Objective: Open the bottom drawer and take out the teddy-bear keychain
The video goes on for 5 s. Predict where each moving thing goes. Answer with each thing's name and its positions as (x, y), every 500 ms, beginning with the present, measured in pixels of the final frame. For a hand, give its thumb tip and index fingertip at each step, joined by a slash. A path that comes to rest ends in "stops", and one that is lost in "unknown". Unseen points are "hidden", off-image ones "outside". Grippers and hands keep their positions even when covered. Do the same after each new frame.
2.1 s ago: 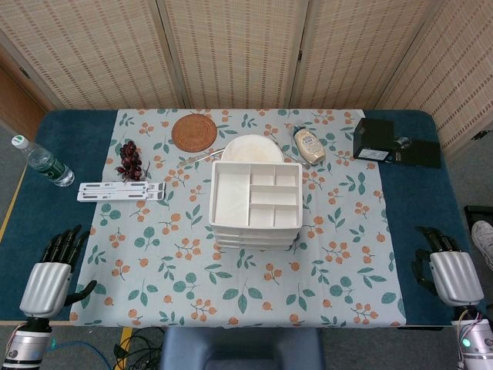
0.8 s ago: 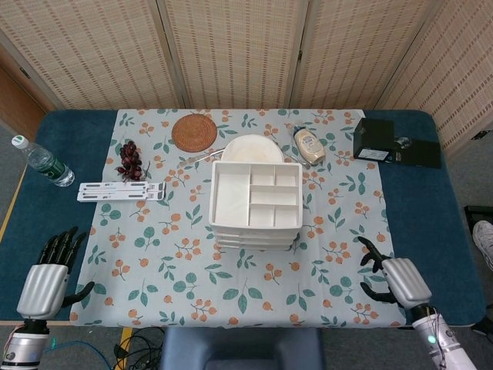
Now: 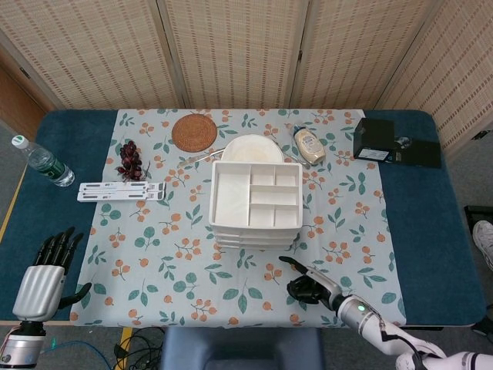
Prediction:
left robot hand: (90, 284)/(82, 234) (88, 285)/(79, 235) (86, 285)/(78, 234) (85, 285)/(77, 235) (84, 286)/(76, 235) (82, 286)/(73, 236) (80, 286)/(70, 237) (80, 287)/(70, 237) (81, 287)/(71, 237) (84, 286)/(77, 235) (84, 287)/(76, 237)
right robot hand: (289, 287)/(280, 258) (266, 276)/(259, 252) (254, 270)/(249, 247) (246, 269)/(241, 246) (245, 268)/(240, 246) (243, 267)/(238, 244) (240, 266)/(235, 244) (239, 275)/(227, 259) (242, 281)/(228, 262) (261, 274)/(248, 247) (263, 273)/(252, 247)

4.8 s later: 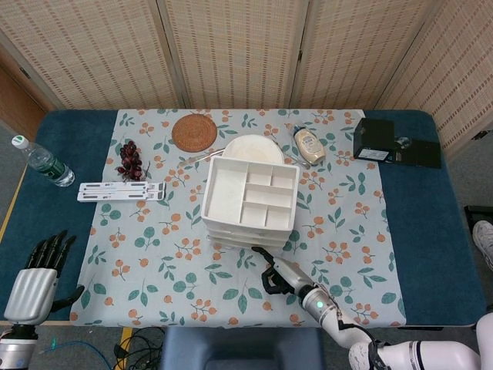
clear plastic drawer: (246, 232) (246, 232) (246, 234) (243, 250) (241, 264) (241, 267) stops
brown teddy-bear keychain: hidden hidden hidden (253, 254) (252, 267) stops
left robot hand: (83, 287)/(75, 237) (84, 288)/(76, 237) (84, 288)/(76, 237) (85, 288)/(77, 238) (85, 289)/(78, 238) (84, 289)/(77, 238) (82, 289)/(73, 239) (79, 290)/(69, 240) (78, 291)/(68, 240) stops
right robot hand: (263, 274)/(252, 248) (263, 271)/(252, 246) (263, 274)/(252, 250) (260, 287)/(244, 269) (262, 300)/(244, 284) (262, 298)/(243, 283) (259, 293)/(239, 276) (254, 284)/(231, 261) (252, 279)/(230, 257) (251, 279)/(231, 261) (251, 278)/(234, 263)

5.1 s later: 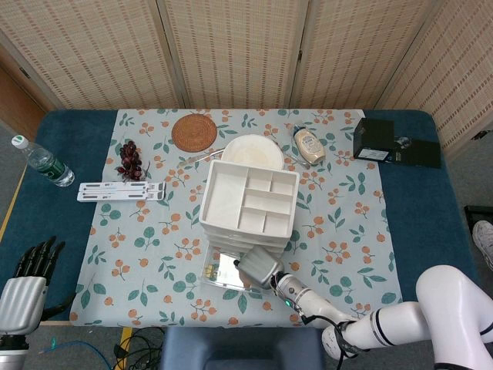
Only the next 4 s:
brown teddy-bear keychain: (251, 270) (253, 268) (253, 267) (253, 265) (252, 261) (279, 261) (303, 263) (299, 250) (298, 251)
right robot hand: (250, 278)/(234, 263) (250, 277)/(240, 266) (251, 276)/(241, 264) (251, 275)/(241, 263) (250, 273)/(239, 266) (280, 273)/(270, 265) (301, 275)/(291, 267) (301, 270)/(286, 251) (342, 264)/(333, 246)

